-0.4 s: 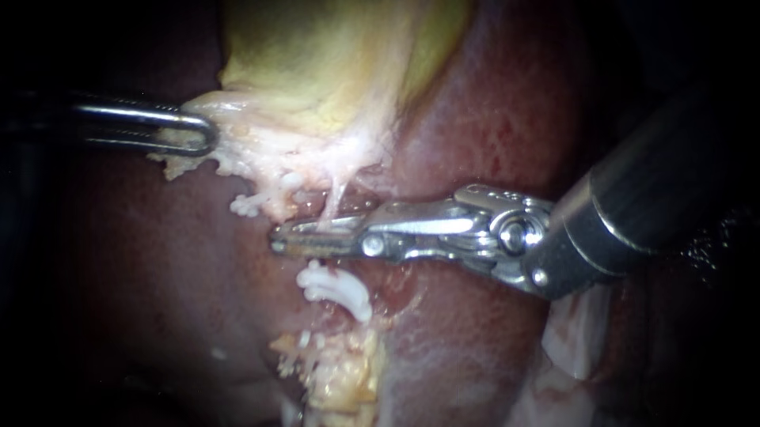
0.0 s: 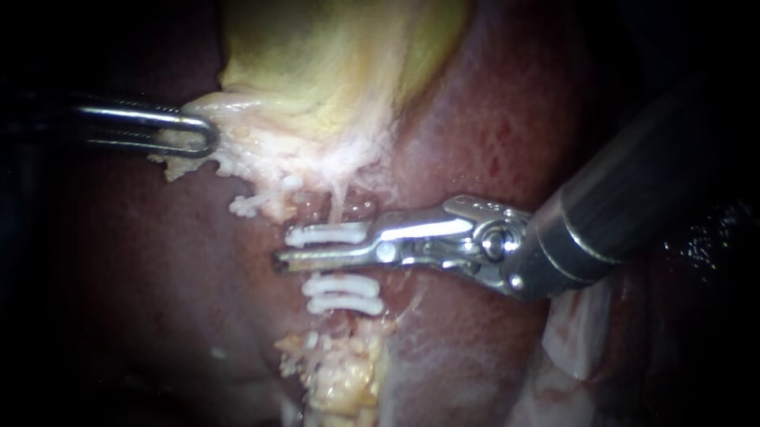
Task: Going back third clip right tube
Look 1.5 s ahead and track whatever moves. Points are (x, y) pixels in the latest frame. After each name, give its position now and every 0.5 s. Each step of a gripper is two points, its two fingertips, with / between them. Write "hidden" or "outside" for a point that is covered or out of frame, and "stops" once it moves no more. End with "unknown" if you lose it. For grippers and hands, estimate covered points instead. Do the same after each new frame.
white surgical clip: (327, 235) (350, 215) stops
white surgical clip: (341, 285) (356, 262) stops
white surgical clip: (344, 304) (359, 281) stops
right gripper: (278, 253)/(280, 264) (312, 231)/(312, 242) (406, 222)/(399, 285) (454, 209)/(457, 285)

